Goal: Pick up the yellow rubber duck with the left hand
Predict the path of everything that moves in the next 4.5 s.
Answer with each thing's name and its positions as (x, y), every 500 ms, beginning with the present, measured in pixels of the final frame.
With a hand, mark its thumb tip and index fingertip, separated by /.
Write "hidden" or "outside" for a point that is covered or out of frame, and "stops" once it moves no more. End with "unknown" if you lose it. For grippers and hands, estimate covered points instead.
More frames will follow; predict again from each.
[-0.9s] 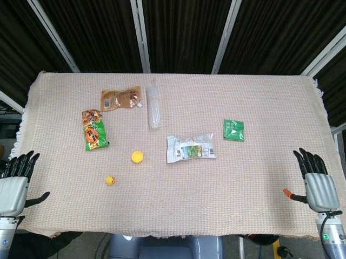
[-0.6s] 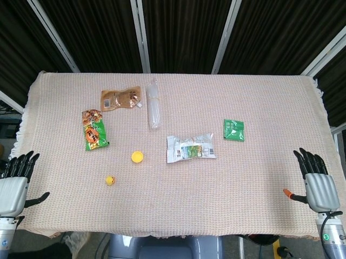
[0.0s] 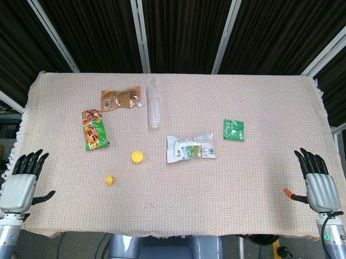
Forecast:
yellow rubber duck: (110, 181) (110, 181) (110, 181) (110, 181) (110, 181) (112, 176) (123, 162) (133, 156) (135, 156) (137, 156)
left robot hand: (55, 191)/(48, 153) (81, 187)/(81, 166) (98, 187)/(100, 169) (104, 185)/(106, 171) (110, 187)/(111, 175) (112, 182)/(112, 170) (124, 168)/(124, 157) (133, 161)/(133, 150) (135, 161)/(136, 150) (133, 159)/(136, 141)

